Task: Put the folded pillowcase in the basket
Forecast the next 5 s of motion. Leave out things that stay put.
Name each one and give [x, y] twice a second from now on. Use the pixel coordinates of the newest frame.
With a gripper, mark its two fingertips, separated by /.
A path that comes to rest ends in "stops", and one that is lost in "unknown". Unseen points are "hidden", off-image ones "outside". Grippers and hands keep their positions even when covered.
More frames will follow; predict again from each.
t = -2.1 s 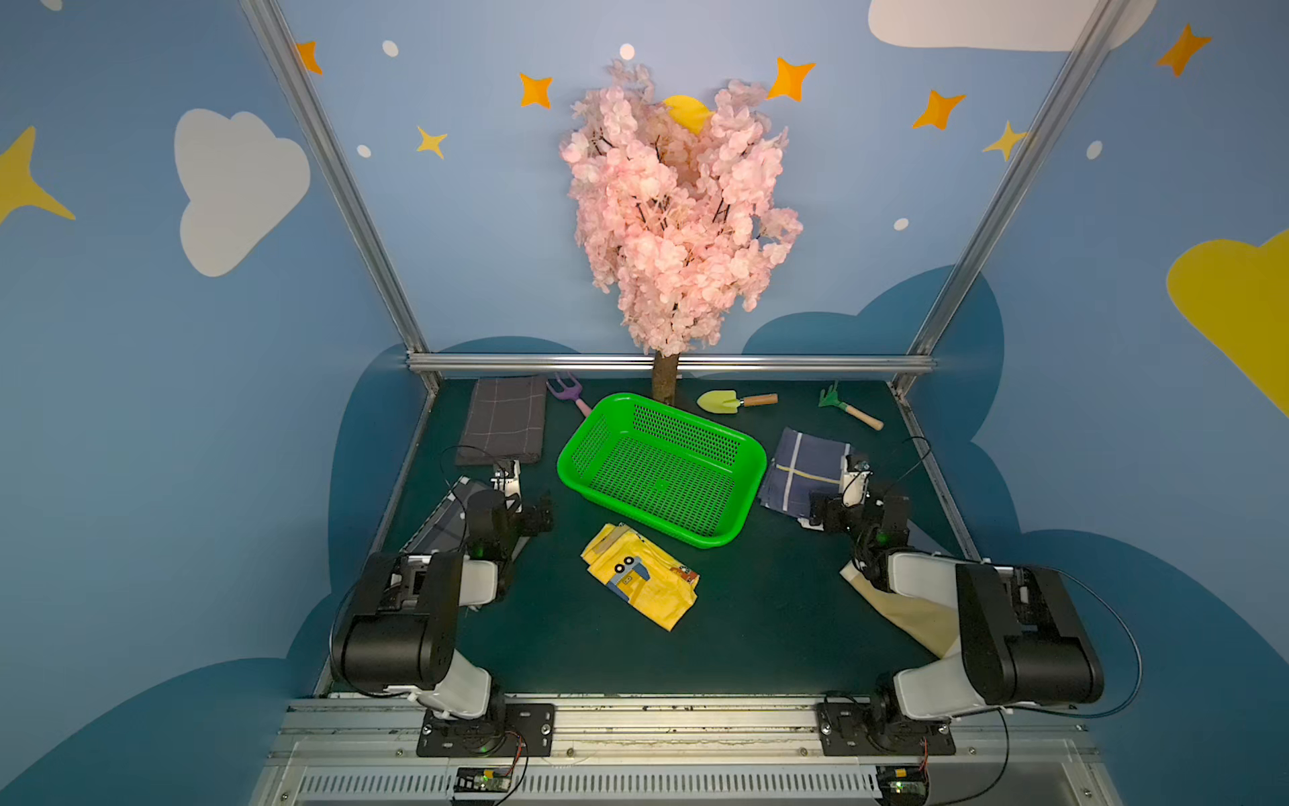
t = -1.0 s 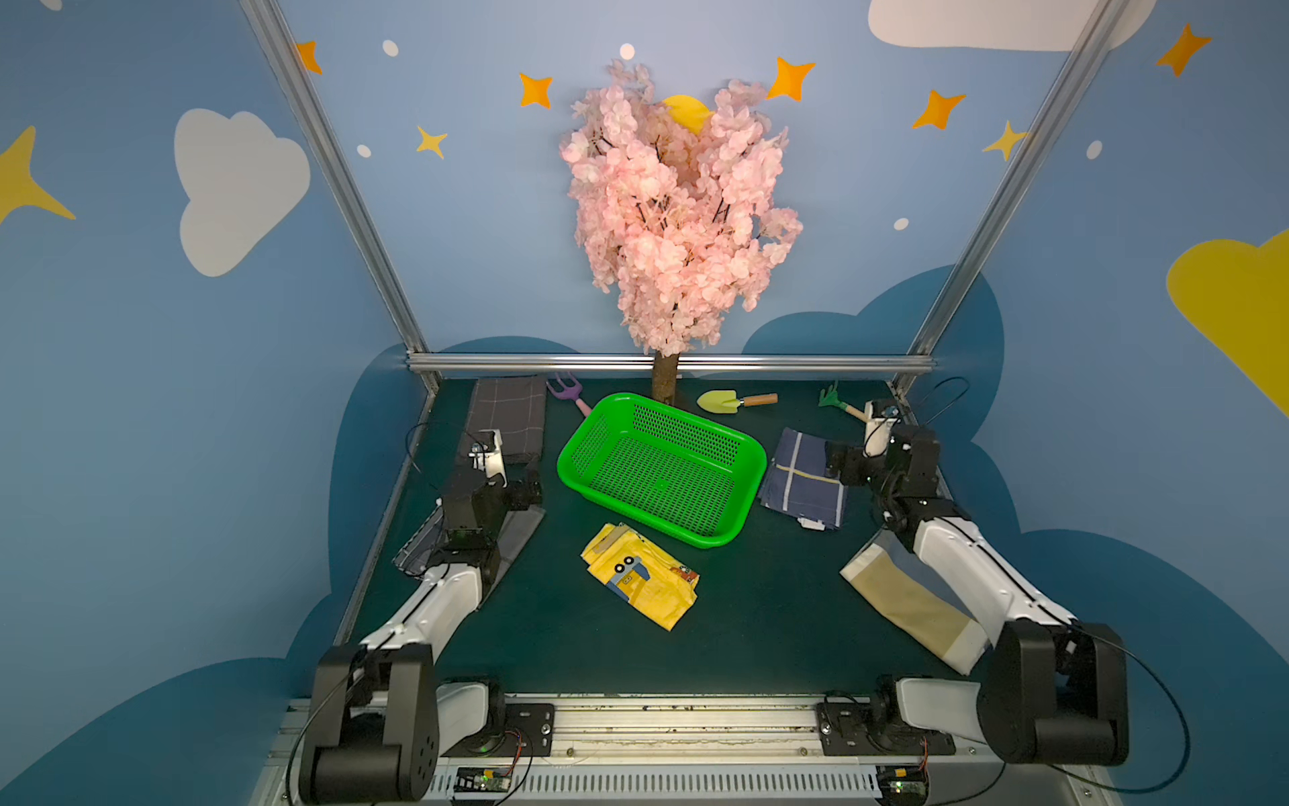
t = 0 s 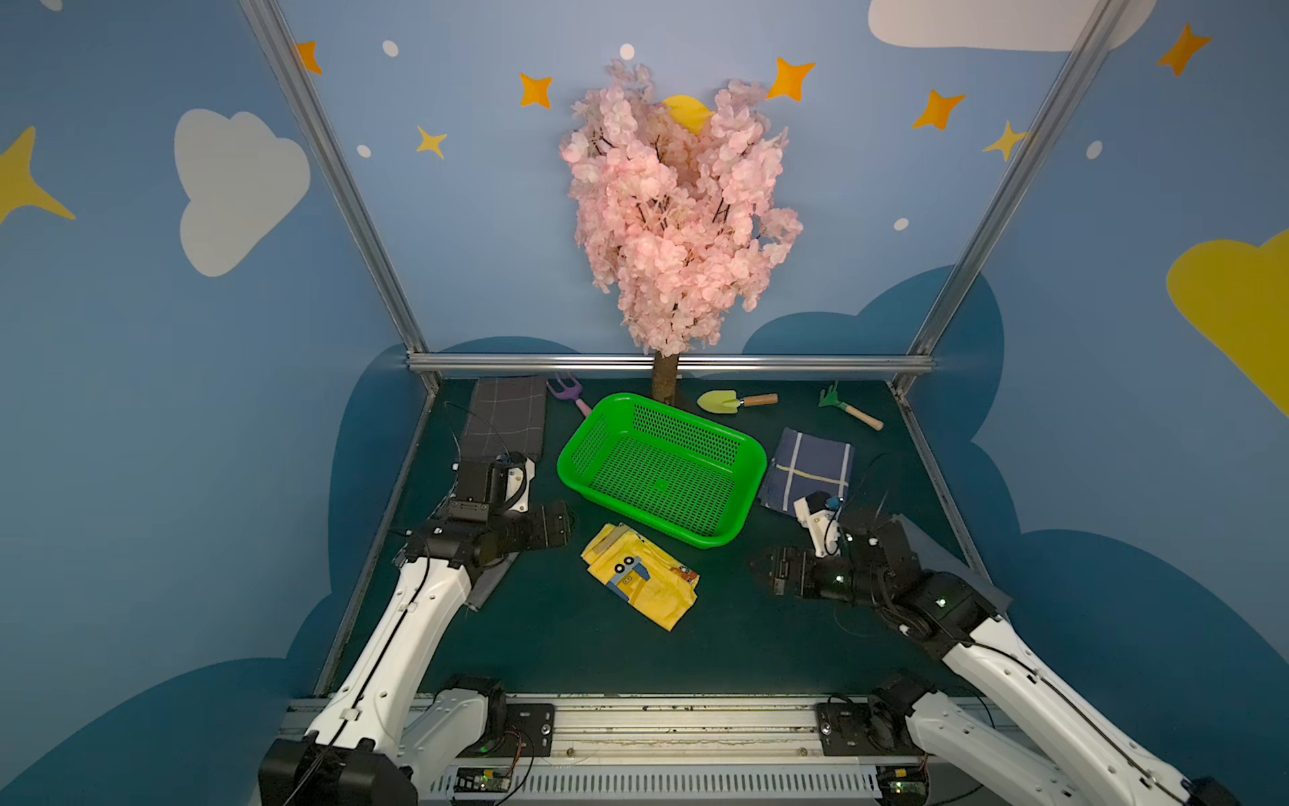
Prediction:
green plastic basket: [661, 469] [661, 469] [659, 468] [655, 465] [644, 472] [637, 482] [637, 482] [635, 484] stops
robot's left gripper: [527, 525]/[574, 518] [547, 551]/[590, 542] [563, 545]/[603, 537] [590, 543]/[622, 540] [589, 565]/[623, 564] [580, 575]/[619, 572] [573, 586]/[612, 582] [580, 581]/[616, 575] [578, 592]/[612, 586] [568, 596]/[606, 588] [562, 576]/[601, 569]
robot's right gripper: [746, 564]/[782, 568] [696, 600]/[737, 610] [663, 590]/[702, 598] [657, 592]/[696, 599] [660, 590]/[700, 597] [664, 589]/[705, 594] [665, 586]/[706, 590] [683, 606]/[724, 614] [682, 603]/[722, 612] [679, 611]/[720, 621] [659, 611]/[686, 616]

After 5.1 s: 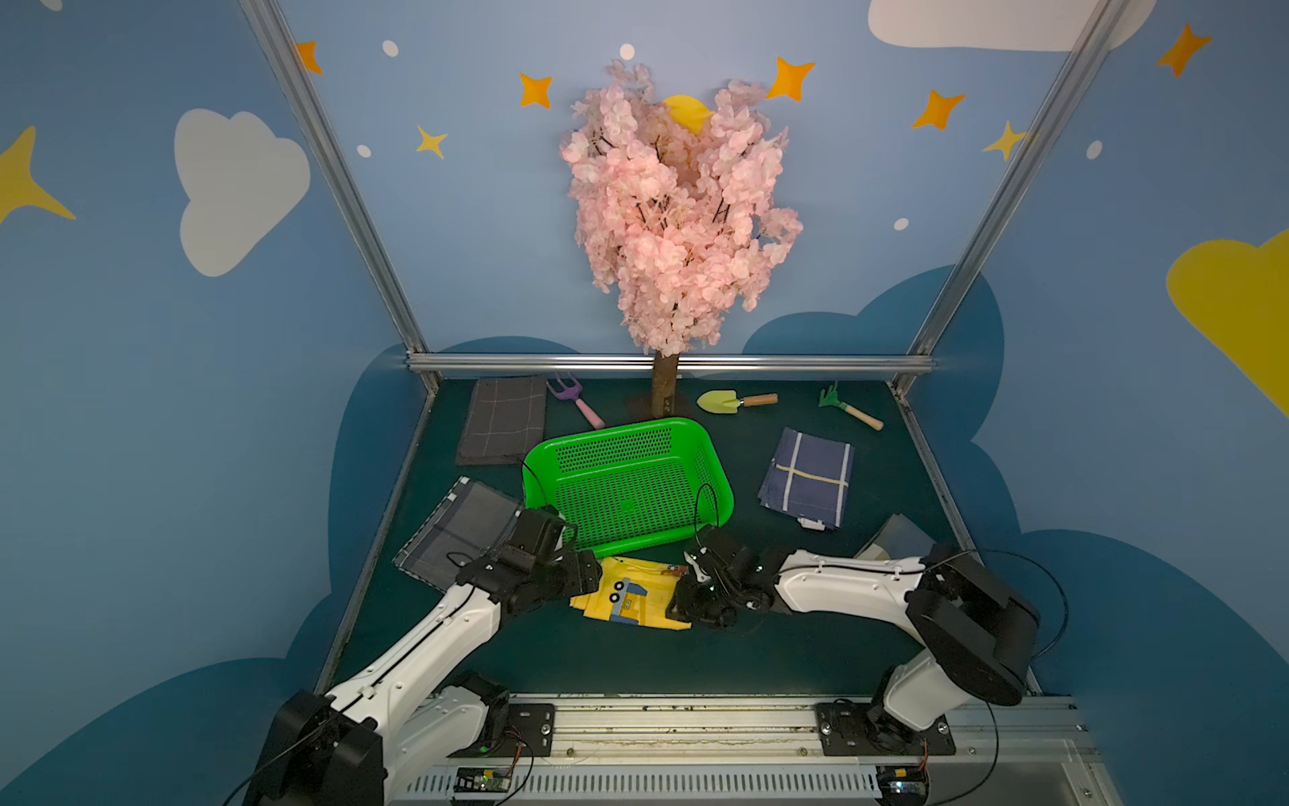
yellow printed pillowcase: [637, 592] [659, 592] [682, 592] [694, 597] [697, 598] [699, 600] [701, 601] [704, 602] [710, 605] stops
robot's left gripper: [560, 577]/[599, 569] [564, 581]/[604, 572] [588, 614]/[626, 601] [610, 599]/[651, 584] [582, 586]/[625, 572] [584, 564]/[626, 551] [589, 554]/[631, 545] [617, 601]/[657, 591] [658, 591]/[693, 581] [674, 613]/[674, 612] [678, 607]/[679, 607]
robot's right gripper: [668, 615]/[685, 618] [705, 606]/[705, 606] [738, 615]/[738, 615] [743, 622]/[743, 622] [744, 622]/[744, 622] [745, 624]/[745, 624] [748, 629]/[748, 629] [750, 626]/[750, 626] [755, 624]/[755, 624] stops

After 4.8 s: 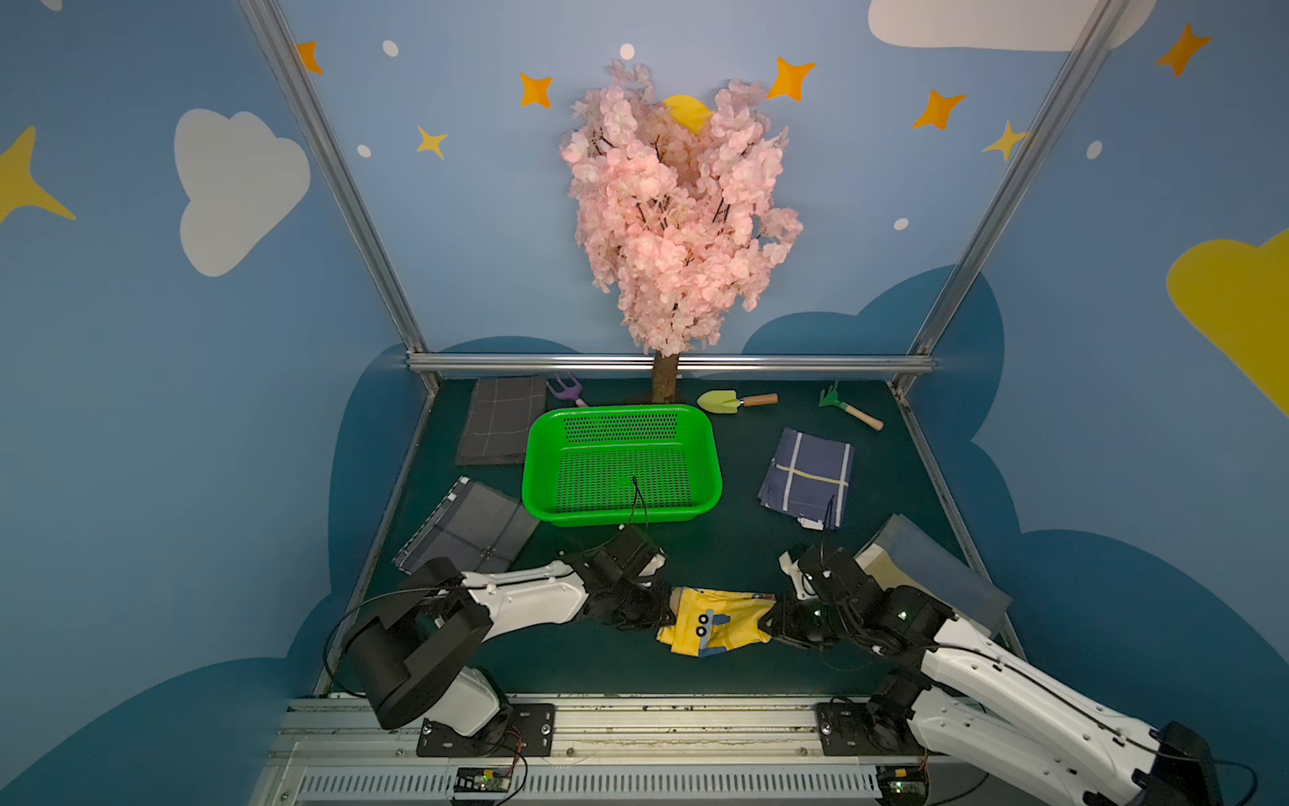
yellow printed pillowcase: [717, 619] [715, 586] [681, 512] [637, 476] [622, 467] stops
robot's left gripper: [674, 619]/[674, 619] [676, 587]/[676, 587] [642, 507]/[642, 507] [597, 478]/[598, 478] [594, 468]/[594, 468] [581, 468]/[606, 454] [561, 429]/[592, 417] [667, 443]/[700, 445] [762, 513]/[795, 520] [822, 569]/[856, 576] [844, 567]/[875, 572]
robot's right gripper: [761, 623]/[761, 623] [753, 576]/[753, 576] [716, 517]/[716, 517] [672, 465]/[672, 465] [652, 454]/[652, 454] [644, 462]/[672, 465] [655, 438]/[688, 438] [740, 448]/[777, 450] [867, 494]/[903, 520] [883, 519]/[917, 552] [881, 518]/[914, 551]

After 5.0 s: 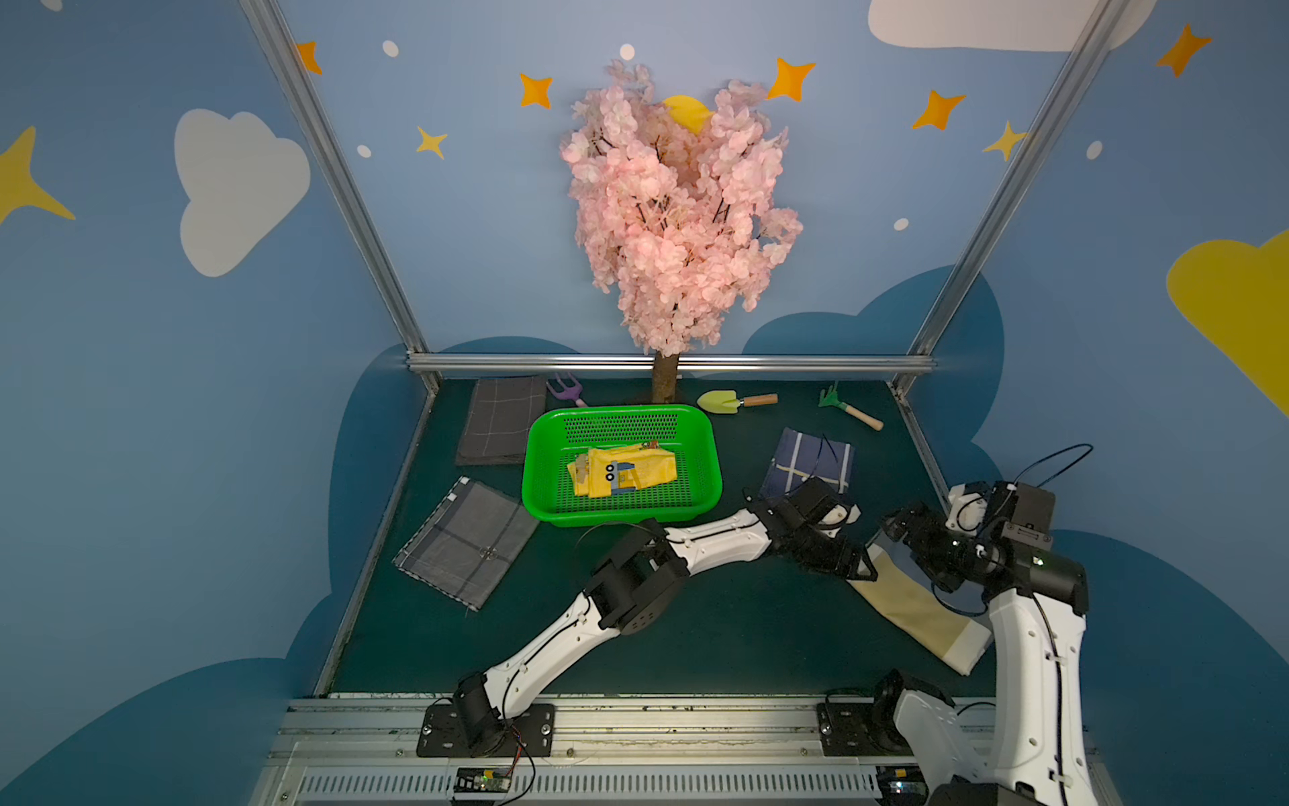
blue and beige pillowcase: [927, 592] [927, 592] [927, 592] [920, 591] [825, 592] [775, 599] [709, 600] [701, 601] stops
robot's left gripper: [844, 567]/[875, 572] [839, 563]/[872, 571] [844, 566]/[859, 570] [848, 568]/[848, 568] [739, 571]/[739, 571] [695, 602]/[695, 602] [634, 600]/[634, 600] [626, 613]/[627, 613] [624, 616]/[626, 616] [603, 617]/[635, 614] [595, 617]/[642, 608]
robot's right gripper: [881, 518]/[914, 551] [878, 518]/[910, 550] [877, 517]/[909, 549] [876, 517]/[907, 549] [853, 533]/[880, 566] [824, 556]/[854, 587] [785, 595]/[817, 622] [757, 616]/[789, 641] [728, 618]/[753, 635] [730, 627]/[731, 627] [737, 627]/[738, 628]

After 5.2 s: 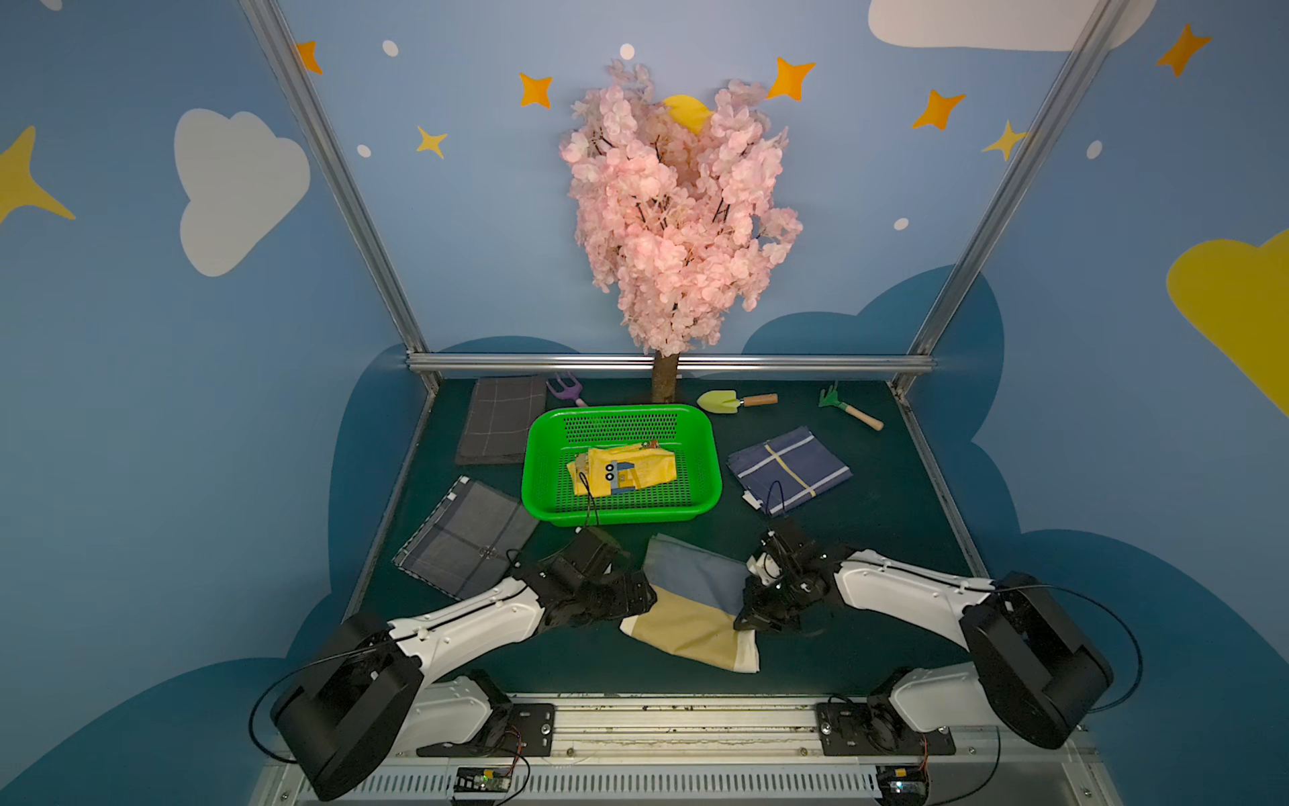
blue and beige pillowcase: [695, 602] [698, 607] [695, 593] [683, 549] [655, 475] [638, 449] stops
robot's left gripper: [614, 609]/[656, 599] [654, 605]/[684, 594] [661, 619]/[662, 619] [651, 562]/[652, 562] [621, 474]/[622, 473] [609, 451]/[610, 451] [609, 465]/[610, 464] [590, 472]/[618, 462] [571, 433]/[602, 424] [672, 462]/[703, 458] [731, 488]/[763, 486]
robot's right gripper: [737, 627]/[738, 627] [738, 627]/[738, 627] [734, 625]/[735, 625] [725, 565]/[726, 565] [692, 479]/[693, 479] [665, 447]/[666, 447] [663, 456]/[666, 457] [654, 453]/[678, 460] [664, 417]/[690, 424] [753, 448]/[782, 456] [837, 466]/[863, 487]

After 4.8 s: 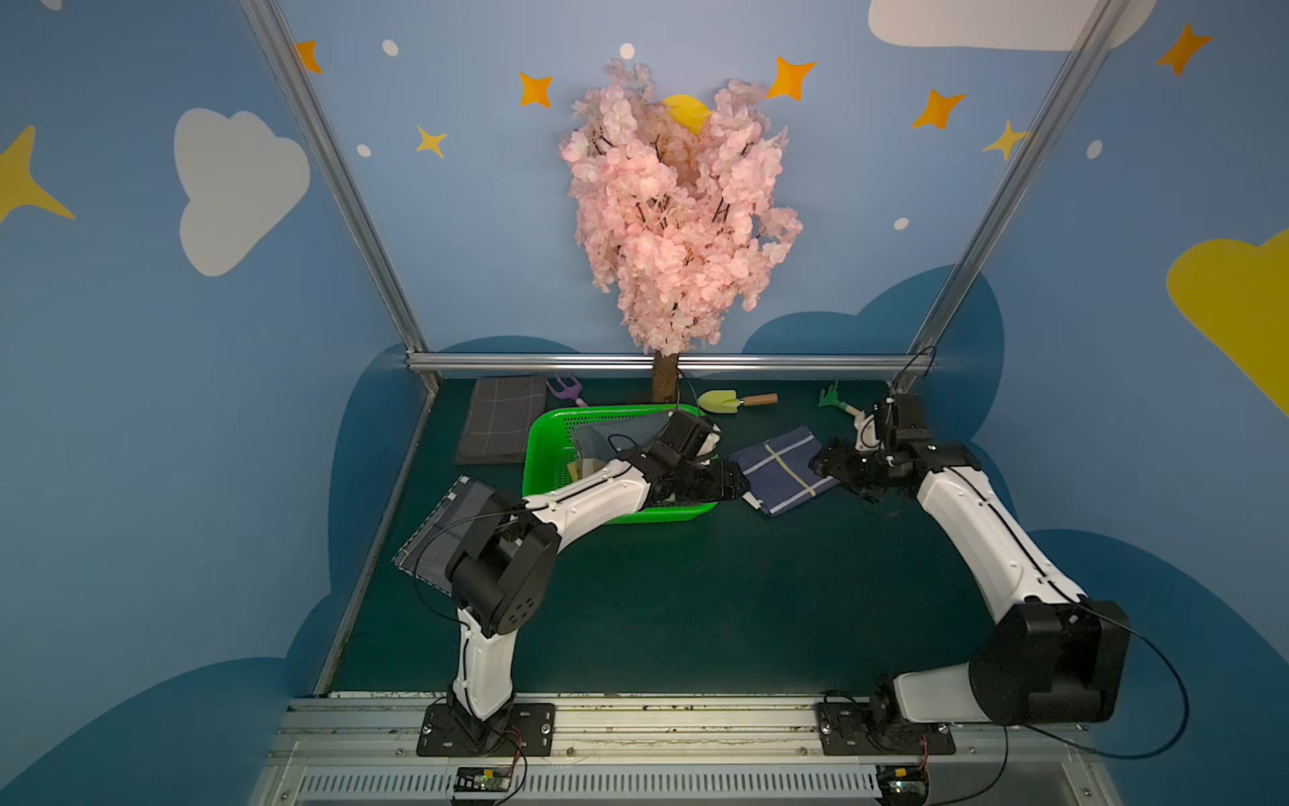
navy striped pillowcase: [787, 469] [787, 469] [787, 469] [787, 469] [781, 472] [781, 489] [777, 518] [778, 539] [781, 547] [771, 556] [754, 565]
robot's left gripper: [717, 487]/[748, 482] [736, 505]/[769, 505] [736, 514]/[771, 516] [731, 522]/[766, 525] [728, 524]/[763, 527] [715, 530]/[751, 534] [700, 575]/[738, 577] [722, 577]/[756, 569] [732, 578]/[764, 567] [740, 585]/[741, 585] [716, 588]/[717, 588]
robot's right gripper: [813, 464]/[845, 481] [840, 471]/[861, 494] [837, 465]/[858, 487] [830, 462]/[852, 482] [834, 476]/[836, 477] [833, 516]/[833, 516] [829, 543]/[829, 543] [834, 560]/[834, 560] [833, 562]/[833, 562] [832, 562]/[832, 562] [807, 573]/[835, 600]

